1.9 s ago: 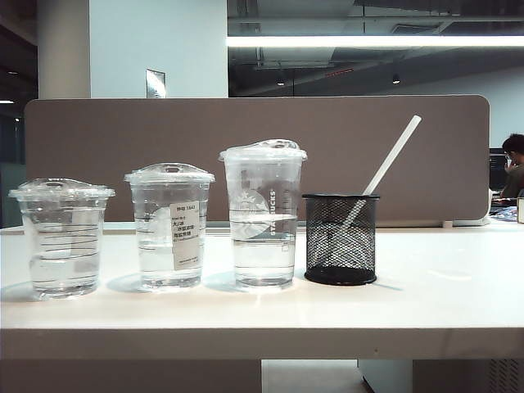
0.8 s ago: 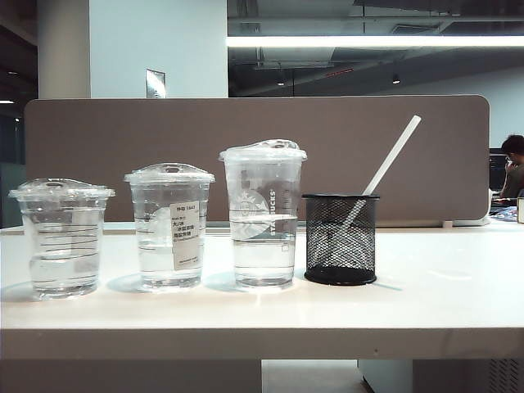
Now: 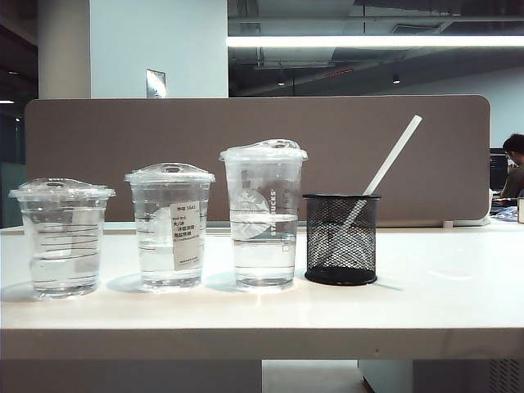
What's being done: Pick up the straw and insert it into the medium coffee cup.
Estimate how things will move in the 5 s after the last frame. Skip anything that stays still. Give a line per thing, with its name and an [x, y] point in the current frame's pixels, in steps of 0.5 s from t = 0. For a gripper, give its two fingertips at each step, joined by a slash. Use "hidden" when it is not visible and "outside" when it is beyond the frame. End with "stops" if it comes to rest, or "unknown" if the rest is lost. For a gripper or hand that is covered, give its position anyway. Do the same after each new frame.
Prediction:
robot's right gripper: outside outside outside outside outside outside [522, 192]/outside [458, 208]/[480, 212] [385, 187]/[413, 195] [374, 170]/[384, 173] [376, 169]/[381, 171]

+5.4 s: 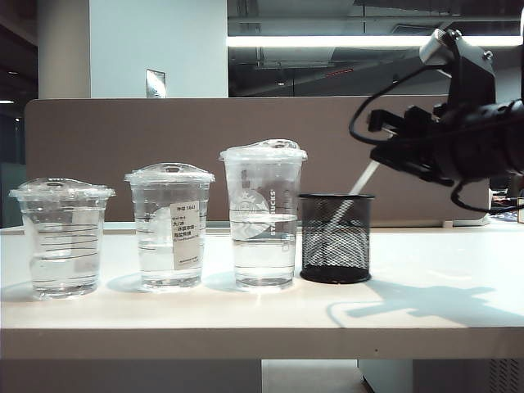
white straw: [361, 183] [325, 91] [288, 5] [235, 50] [204, 79] [200, 98] [189, 153] [183, 183] stops
black mesh pen holder: [336, 238] [327, 237] [323, 237] stops
robot's right gripper: [373, 161]/[375, 162] [358, 96]/[360, 96] outside [216, 11]/[219, 12] [213, 23]/[215, 24] [212, 32]/[214, 33] [181, 94]/[212, 103] outside outside outside [484, 112]/[485, 112]

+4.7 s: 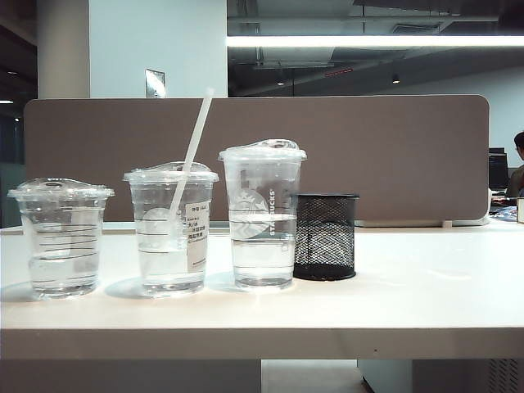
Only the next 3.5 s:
robot's right gripper: [501, 34]/[502, 35] [489, 151]/[489, 151] [499, 192]/[500, 192] [499, 192]/[500, 192] [499, 193]/[500, 193] [499, 193]/[500, 193] outside outside

